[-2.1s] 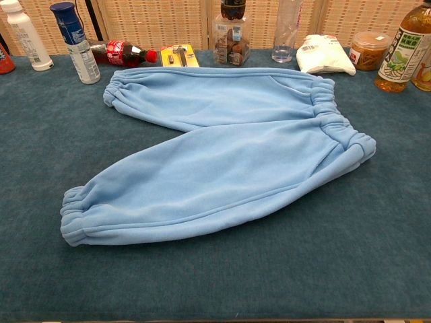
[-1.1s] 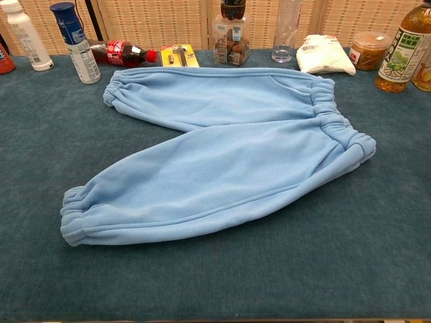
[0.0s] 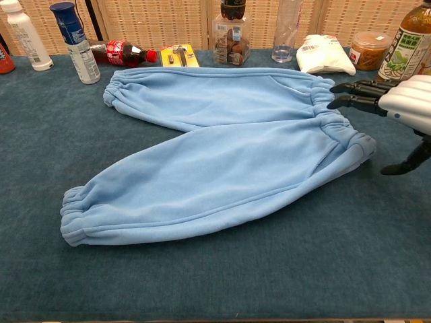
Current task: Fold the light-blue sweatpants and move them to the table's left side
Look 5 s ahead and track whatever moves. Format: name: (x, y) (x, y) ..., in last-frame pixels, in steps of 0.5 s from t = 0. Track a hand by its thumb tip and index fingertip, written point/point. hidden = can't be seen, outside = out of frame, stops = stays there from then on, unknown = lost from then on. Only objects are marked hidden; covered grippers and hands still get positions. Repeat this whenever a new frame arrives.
light-blue sweatpants: (217, 148) (217, 148) (217, 148) (216, 148) (216, 147) (216, 144) (216, 143) (217, 139) (216, 128) (215, 115) (212, 98)
left robot hand: outside outside outside outside (20, 249)/(92, 149) (61, 253)/(127, 162) (89, 249)/(147, 177) (108, 214)/(136, 185) (111, 151)/(122, 138) (117, 96)/(126, 81) (127, 58)/(135, 42)
right robot hand: (381, 172)/(327, 107) (362, 174)/(327, 135) (345, 157)/(341, 147) (340, 153)/(336, 143) (343, 146)/(339, 136) (347, 144)/(344, 135) (349, 144)/(346, 134) (349, 143)/(347, 133) (344, 131)/(343, 121) (339, 110)/(339, 98) (331, 89)/(333, 76)

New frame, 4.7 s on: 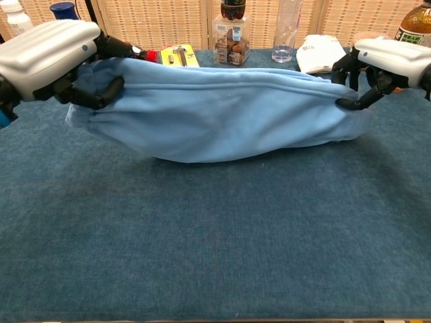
light-blue sweatpants: (214, 110) (211, 91) (212, 87) (214, 83) (219, 90) (224, 96) stops
left robot hand: (122, 79)/(131, 63) (130, 44)/(138, 28) (133, 37)/(141, 22) (135, 33)/(143, 19) (128, 46)/(145, 9) (123, 60)/(145, 3) (118, 76)/(137, 7) (65, 84)/(86, 5) outside outside outside
right robot hand: (337, 102)/(337, 88) (327, 80)/(330, 67) (318, 77)/(323, 65) (313, 75)/(318, 64) (312, 79)/(311, 54) (312, 81)/(307, 41) (328, 78)/(320, 20) (370, 81)/(347, 11) (377, 115)/(337, 46) (350, 121)/(311, 59) (334, 122)/(299, 72)

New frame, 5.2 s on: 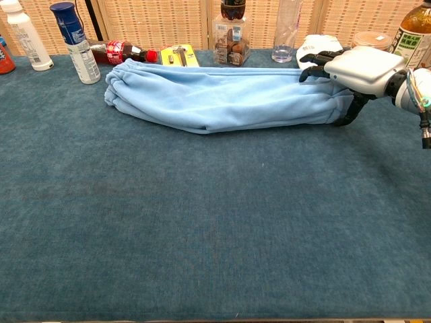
light-blue sweatpants: (224, 97) (222, 95) (236, 89) (254, 90) (230, 88) (209, 90) (203, 91) (200, 89) (200, 85) stops
right robot hand: (333, 124)/(300, 81) (327, 108)/(310, 81) (349, 85)/(333, 57) (360, 73)/(343, 43) (287, 63)/(265, 32) (230, 69)/(200, 43) (214, 72)/(186, 46) (209, 77)/(165, 25) (209, 65)/(178, 0) (203, 66)/(187, 0) (227, 32)/(215, 0)

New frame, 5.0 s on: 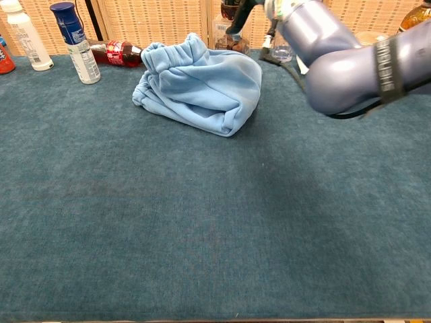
light-blue sweatpants: (200, 85) (200, 85) (200, 85) (200, 85) (200, 85) (200, 85) (200, 86) (200, 89) (202, 89) (199, 86) (177, 73)
left robot hand: outside outside outside outside outside (118, 91)/(175, 19) (161, 105)/(217, 54) (174, 118)/(224, 72) (181, 121)/(226, 80) (184, 110)/(216, 77) (162, 87)/(192, 52)
right robot hand: (227, 32)/(215, 0) (259, 25)/(249, 0) outside outside outside outside outside outside outside outside outside

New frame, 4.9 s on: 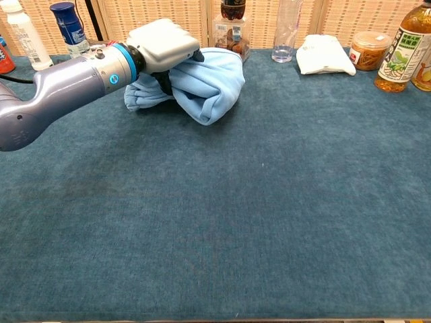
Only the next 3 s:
light-blue sweatpants: (187, 78) (138, 55) (46, 37) (3, 46) (17, 81) (35, 101) (35, 101)
left robot hand: (172, 94)/(202, 61) (122, 57)/(154, 17) (12, 35)/(44, 0) outside outside outside outside

